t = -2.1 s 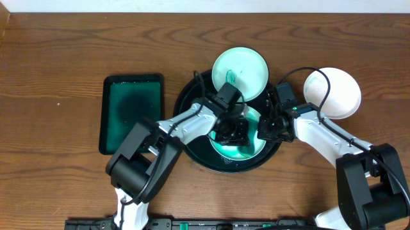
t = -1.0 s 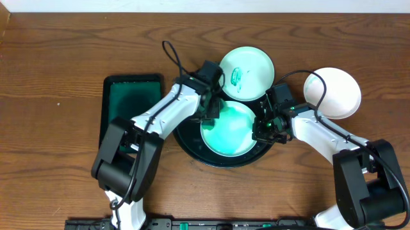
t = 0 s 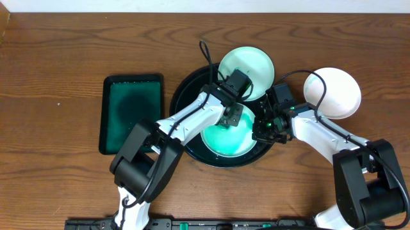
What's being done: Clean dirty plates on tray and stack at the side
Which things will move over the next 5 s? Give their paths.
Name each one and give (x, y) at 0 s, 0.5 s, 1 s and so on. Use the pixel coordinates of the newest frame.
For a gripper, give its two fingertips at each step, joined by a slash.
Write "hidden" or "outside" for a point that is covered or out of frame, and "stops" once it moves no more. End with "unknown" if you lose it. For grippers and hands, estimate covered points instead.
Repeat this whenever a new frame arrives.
green sponge: (229, 119) (240, 130) (214, 122) (211, 121) (221, 123) (229, 124) (231, 119) (234, 115) (230, 112) (218, 118) (220, 133)
robot's left gripper: (228, 115)/(229, 116) (244, 127)/(245, 128) (210, 124)/(212, 124) (205, 120)/(206, 120) (226, 123)/(227, 123) (228, 124)/(229, 124) (211, 110)/(212, 111) (217, 102)/(218, 103) (220, 100)/(221, 101) (208, 118)/(209, 119) (226, 140)/(227, 140)

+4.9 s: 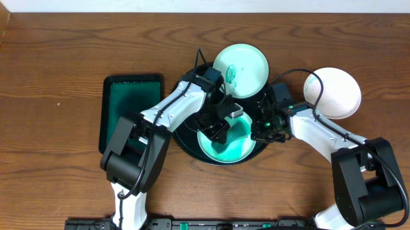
mint green plate: (227, 135) (226, 135) (226, 134) (226, 134) (227, 135) (227, 133) (232, 129) (235, 124) (236, 120) (226, 126) (222, 131)
mint green plate: (240, 71) (240, 71) (240, 71) (239, 71) (232, 70) (227, 70) stops
green sponge: (227, 138) (192, 113) (157, 88) (136, 105) (137, 115) stops
robot's left gripper: (224, 140)/(225, 141) (214, 120)/(215, 121) (153, 87)/(154, 87) (137, 105)/(138, 104) (133, 111)/(145, 107) stops
robot's right gripper: (254, 137)/(254, 137) (254, 137)/(254, 137) (254, 137)/(254, 137) (253, 136)/(253, 136) (253, 131)/(253, 131) (254, 123)/(254, 123) (258, 115)/(258, 115) (262, 108)/(262, 108) (255, 98)/(255, 98) (249, 111)/(249, 111) (243, 119)/(243, 119)

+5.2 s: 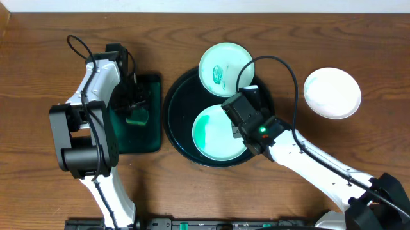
mint green plate: (221, 133) (221, 133) (221, 133) (221, 132) (219, 130) (217, 127) (228, 115) (245, 97) (258, 94) (261, 96) (259, 100)
robot's right gripper: (248, 114)/(248, 114) (242, 114)/(251, 114) (233, 123)/(258, 127) (235, 122)/(255, 126) (240, 126)/(242, 127) (239, 125)/(239, 125) (252, 103)/(252, 103) (265, 86)/(265, 86) (262, 79)/(262, 79) (259, 82)/(259, 82) (256, 83)/(256, 83)

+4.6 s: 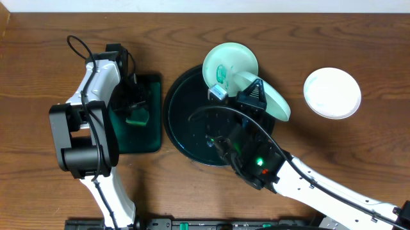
mint green plate: (261, 96) (258, 100) (247, 102) (234, 104) (230, 103) (293, 88) (340, 96) (336, 96) (332, 92) stops
robot's right gripper: (259, 82)/(259, 82) (254, 86)/(254, 86) (243, 88)/(243, 88) (242, 95)/(242, 95) (244, 93)/(244, 93) (330, 97)/(330, 97) (370, 114)/(370, 114) (356, 106)/(363, 115) (328, 89)/(338, 98) (263, 92)/(275, 91) (250, 80)/(266, 78)

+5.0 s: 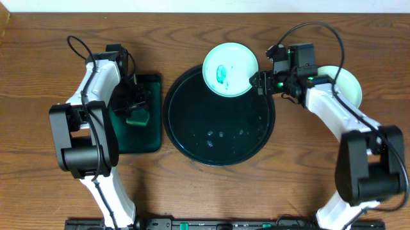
mint green plate: (230, 70) (230, 70) (220, 82) (215, 89) (212, 91) (209, 96) (211, 91) (218, 96) (224, 99) stops
robot's right gripper: (250, 80)/(266, 78) (245, 73)/(261, 69) (247, 74)/(247, 74) (237, 74)/(251, 73) (229, 93)/(243, 94) (230, 87)/(236, 88) (237, 92)/(237, 92) (247, 109)/(247, 109) (244, 113)/(256, 114) (243, 97)/(256, 96) (242, 93)/(252, 90)

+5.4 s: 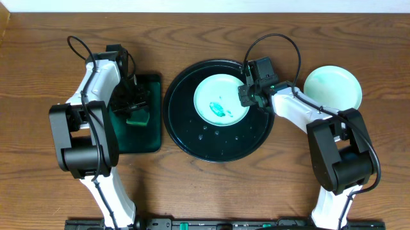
mint green plate: (222, 100) (221, 103) (219, 105) (218, 106) (215, 108) stops
green sponge: (137, 116) (139, 114) (138, 112) (136, 114) (157, 108) (192, 110) (210, 115) (212, 116) (213, 116) (202, 112) (222, 117)
robot's left gripper: (131, 115)/(147, 110) (138, 112)/(140, 112) (131, 107)/(147, 102) (138, 106)/(140, 105) (155, 100)/(156, 100) (203, 103)/(204, 103) (213, 106)/(215, 106) (233, 113)/(234, 112) (208, 112)/(210, 112) (193, 106)/(195, 106) (231, 112)/(232, 112)
robot's right gripper: (246, 92)/(246, 92) (248, 105)/(248, 105) (245, 105)/(245, 105) (244, 104)/(244, 104) (241, 103)/(241, 103) (241, 104)/(241, 104) (241, 105)/(241, 105) stops

